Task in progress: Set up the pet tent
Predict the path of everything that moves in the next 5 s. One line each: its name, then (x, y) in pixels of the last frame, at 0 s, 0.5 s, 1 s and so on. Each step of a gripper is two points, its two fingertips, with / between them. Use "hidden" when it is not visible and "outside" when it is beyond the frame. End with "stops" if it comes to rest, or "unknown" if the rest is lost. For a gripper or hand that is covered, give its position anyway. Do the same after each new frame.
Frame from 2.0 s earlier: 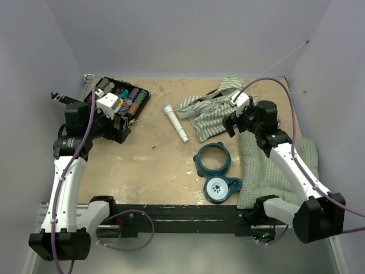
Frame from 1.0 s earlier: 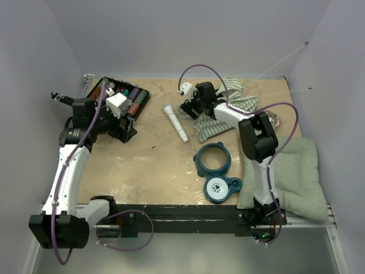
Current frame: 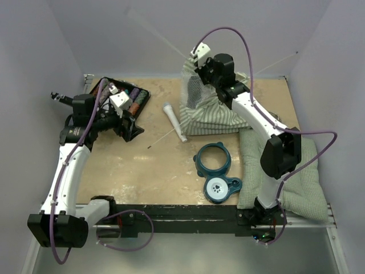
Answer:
green striped pet tent with poles: (214, 100) (214, 98) (215, 98) (220, 108) (224, 118) (230, 118) (234, 117) (236, 117) (236, 117) (238, 115) (239, 115)
robot's left gripper: (131, 114)/(143, 129) (154, 125)/(160, 141) (157, 137)/(159, 142) (159, 135)/(159, 135) (163, 131)/(163, 131) (166, 130)/(166, 130) (167, 130)/(167, 130) (170, 130)/(170, 130) (148, 110)/(155, 120) (153, 127)/(159, 137) (163, 112)/(167, 121)
robot's right gripper: (199, 69)/(199, 69) (201, 69)/(202, 68) (201, 63)/(202, 63) (187, 74)/(203, 60) (192, 90)/(199, 65) (168, 123)/(168, 109) (169, 120)/(169, 115) (170, 118)/(169, 117) (172, 110)/(172, 110) (176, 88)/(176, 88) (173, 85)/(173, 85)

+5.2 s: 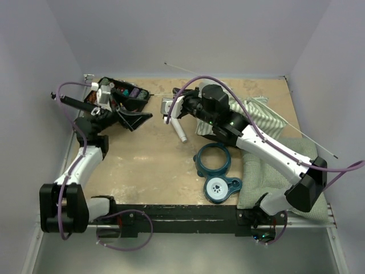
green striped pet tent with poles: (240, 116) (240, 116) (240, 116) (240, 116) (239, 118) (240, 117) (242, 116) (242, 116) (242, 115) (238, 119) (232, 125)
robot's left gripper: (147, 101)/(151, 113) (147, 101)/(150, 111) (149, 98)/(151, 104) (154, 100)/(154, 100) (154, 100)/(154, 100) (155, 99)/(155, 99) (141, 97)/(148, 108) (171, 130)/(179, 142) (194, 120)/(202, 130) (202, 125)/(206, 129) (181, 126)/(181, 126)
robot's right gripper: (174, 89)/(174, 89) (174, 93)/(174, 93) (174, 94)/(174, 94) (173, 96)/(173, 96) (170, 103)/(170, 97) (162, 102)/(162, 98) (161, 96)/(161, 96) (163, 84)/(163, 84) (162, 78)/(162, 78) (164, 75)/(164, 75) (180, 85)/(180, 85)

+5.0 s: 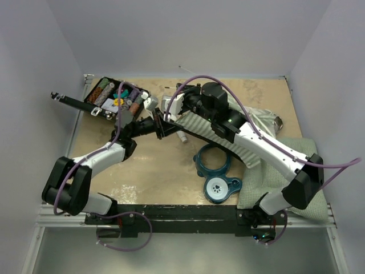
green striped pet tent with poles: (232, 126) (232, 122) (230, 122) (229, 121) (228, 120) (228, 119) (229, 118) stops
robot's left gripper: (182, 126)/(182, 126) (171, 130)/(172, 130) (170, 130)/(170, 130) (170, 131)/(170, 131) (169, 131)/(169, 131) (171, 131)/(171, 131) (171, 131)/(171, 131) (171, 132)/(171, 132) (172, 131)/(172, 131) (175, 132)/(175, 133) (173, 130)/(174, 138)
robot's right gripper: (179, 84)/(179, 84) (189, 100)/(189, 100) (189, 107)/(189, 107) (184, 112)/(184, 112) (184, 109)/(184, 109) (183, 111)/(183, 111) (182, 112)/(182, 112) (184, 112)/(184, 112) (184, 111)/(184, 111) (181, 114)/(181, 114) (182, 116)/(182, 116)

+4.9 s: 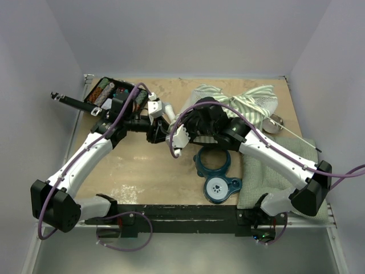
green striped pet tent with poles: (227, 116) (228, 117) (229, 118) (230, 119) (231, 119) (227, 122) (223, 124) stops
robot's left gripper: (173, 130)/(174, 138) (176, 128)/(177, 132) (182, 127)/(183, 128) (180, 128)/(180, 128) (182, 127)/(182, 128) (189, 130)/(189, 131) (174, 120)/(177, 131) (167, 132)/(168, 140) (170, 131)/(172, 138) (171, 131)/(172, 135) (176, 133)/(176, 133)
robot's right gripper: (181, 115)/(181, 115) (183, 118)/(183, 118) (183, 120)/(183, 120) (191, 116)/(190, 114) (191, 116)/(191, 116) (190, 119)/(190, 119) (185, 125)/(185, 125) stops

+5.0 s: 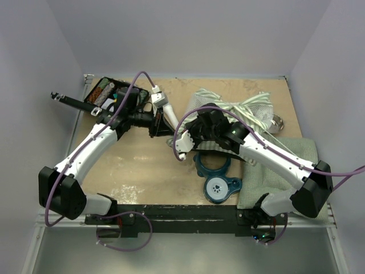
green striped pet tent with poles: (224, 124) (220, 126) (217, 128) (217, 129) (216, 131) (214, 132) (215, 132) (215, 132) (204, 135) (196, 139) (195, 141)
white toy microphone: (175, 122) (175, 122) (175, 122) (175, 122) (175, 122) (175, 122) (175, 122) (175, 122) hidden hidden (160, 127)
robot's left gripper: (176, 133)/(176, 133) (182, 129)/(182, 129) (166, 125)/(169, 134) (176, 136)/(178, 145) (174, 139)/(174, 139) (171, 137)/(171, 137) (174, 134)/(175, 139) (183, 134)/(184, 137) (180, 134)/(180, 134) (165, 150)/(165, 150) (163, 152)/(163, 152)
robot's right gripper: (185, 125)/(185, 125) (185, 126)/(185, 126) (181, 130)/(181, 130) (181, 130)/(181, 130) (188, 127)/(186, 120) (189, 125)/(188, 122) (190, 127)/(190, 126) (190, 129)/(190, 129) (191, 131)/(189, 123) (215, 115)/(223, 99) (242, 123)/(256, 118)

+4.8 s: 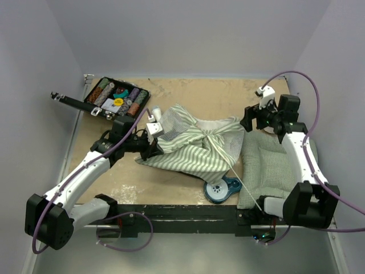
green striped pet tent with poles: (194, 142) (196, 138) (198, 135) (217, 121) (248, 94) (250, 87) (234, 105) (231, 118) (232, 126) (230, 134) (216, 141)
white toy microphone: (161, 127) (158, 128) (155, 129) (153, 131) stops
robot's left gripper: (163, 152)/(163, 152) (163, 152)/(163, 152) (164, 152)/(164, 152) (164, 142)/(166, 146) (163, 103)/(173, 122) (160, 98)/(170, 116) (136, 62)/(153, 82) (124, 32)/(142, 58) (107, 18)/(124, 43) (104, 24)/(106, 28) (147, 73)/(147, 73)
robot's right gripper: (240, 122)/(256, 115) (238, 130)/(249, 128) (238, 127)/(238, 127) (252, 87)/(252, 87) (266, 39)/(266, 39) (239, 35)/(239, 35) (216, 81)/(216, 81) (210, 103)/(210, 103) (210, 114)/(210, 114) (207, 127)/(207, 127) (182, 149)/(182, 149)

